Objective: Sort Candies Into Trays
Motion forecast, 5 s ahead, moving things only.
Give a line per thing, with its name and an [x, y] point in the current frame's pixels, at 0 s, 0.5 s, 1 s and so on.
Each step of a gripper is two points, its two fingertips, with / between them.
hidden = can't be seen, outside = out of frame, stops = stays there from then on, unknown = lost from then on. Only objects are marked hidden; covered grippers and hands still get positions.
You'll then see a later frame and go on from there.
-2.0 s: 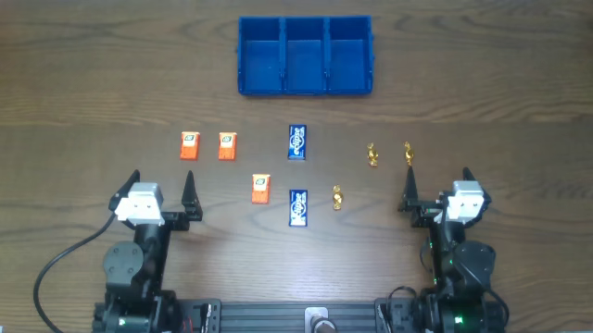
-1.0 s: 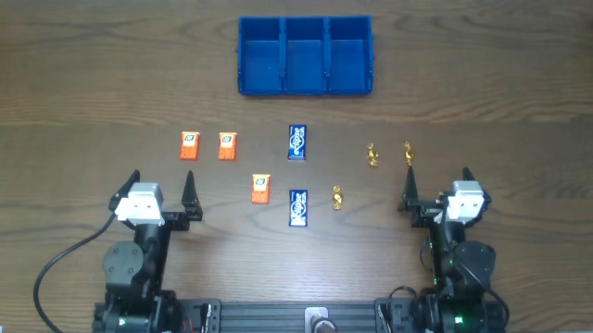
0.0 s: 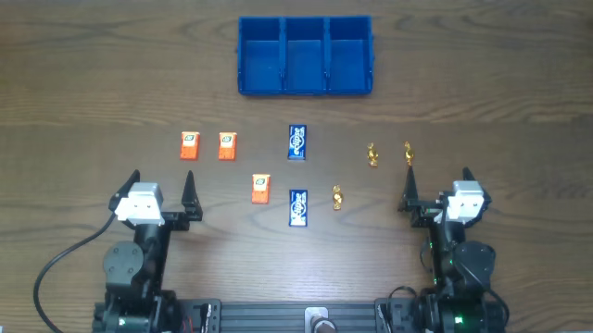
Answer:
robot's left gripper: [145, 165]/[195, 170] [145, 165]/[195, 170] [145, 165]/[195, 170] [133, 114]/[187, 118] [175, 118]/[215, 123] [180, 137]/[216, 141] [177, 139]/[207, 142] [181, 137]/[205, 139] [189, 130]/[201, 131] outside [261, 25]/[275, 27]

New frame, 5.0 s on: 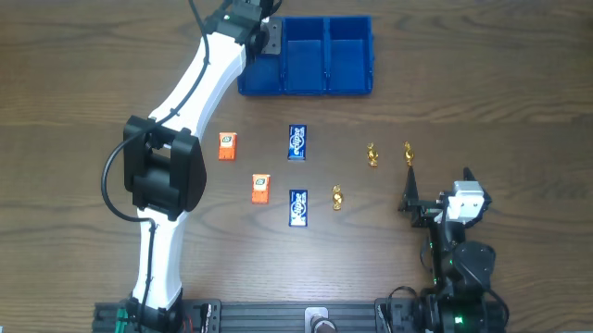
orange Tic Tac box: [227, 146] [227, 146] hidden hidden hidden hidden hidden hidden hidden hidden [267, 76]
robot's left gripper: [261, 25]/[275, 27] [218, 49]/[268, 55] [223, 134]/[260, 137] [220, 139]/[250, 138] [230, 137]/[243, 136] [246, 3]/[263, 3] [264, 27]/[280, 27] [261, 79]/[309, 86] [241, 176]/[281, 176] [249, 180]/[285, 181] [256, 183]/[279, 184]

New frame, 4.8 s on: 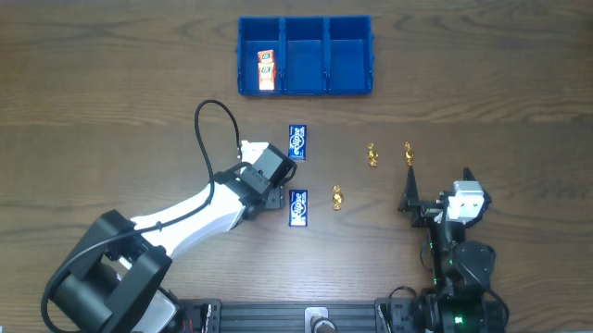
robot's left gripper: [253, 183]/[282, 184] [262, 181]/[276, 182] [262, 159]/[276, 160] [245, 7]/[261, 6] [264, 32]/[278, 32] [259, 34]/[283, 35] outside [118, 101]/[178, 101] [144, 164]/[193, 166] stops

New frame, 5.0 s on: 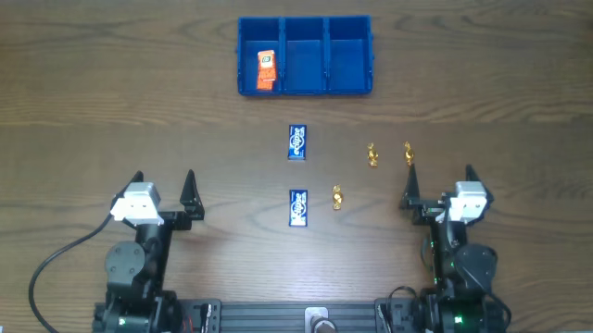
blue Eclipse gum pack: [298, 208] [298, 208] [298, 208] [298, 208] [298, 208] [298, 208] [297, 187] hidden hidden hidden hidden
robot's right gripper: [416, 163]/[468, 164] [391, 149]/[435, 144] [298, 162]/[341, 152] [278, 196]/[321, 189] [277, 200]/[319, 194] [287, 198]/[306, 196] [293, 196]/[306, 195] [304, 33]/[321, 36] [300, 46]/[314, 47] [284, 46]/[326, 47] [277, 68]/[325, 66]

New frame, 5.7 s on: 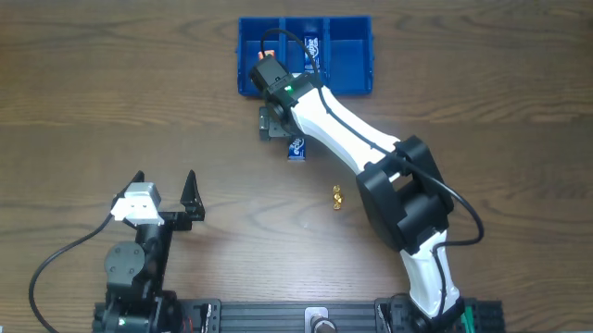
blue Eclipse gum pack: [297, 142] [297, 142] [297, 144] hidden hidden hidden hidden hidden [296, 70] stops
robot's right gripper: [273, 124]/[314, 124] [283, 133]/[310, 133] [292, 135]/[304, 135] [308, 5]/[325, 8] [298, 45]/[315, 45] [291, 45]/[336, 43] [317, 130]/[365, 131] [314, 185]/[356, 186] [317, 191]/[355, 192] [322, 189]/[354, 192] [329, 191]/[346, 192]

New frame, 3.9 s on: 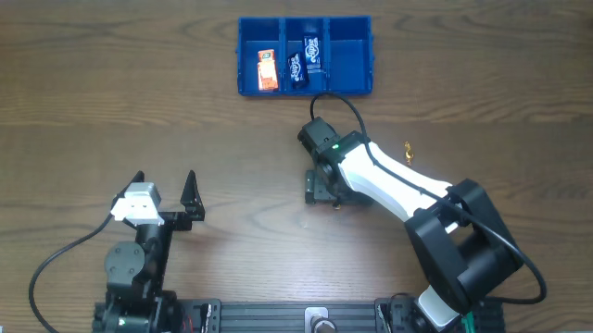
gold-wrapped candy: [337, 197] [338, 197] [338, 198] [338, 198] hidden hidden hidden hidden [359, 56] stops
robot's right gripper: [317, 191]/[355, 192] [322, 189]/[355, 192] [327, 190]/[348, 192] [335, 193]/[343, 194] [333, 111]/[341, 111] [341, 35]/[348, 36] [331, 36]/[375, 36] [354, 92]/[403, 94] [349, 148]/[390, 147] [355, 145]/[393, 146] [355, 147]/[386, 147]

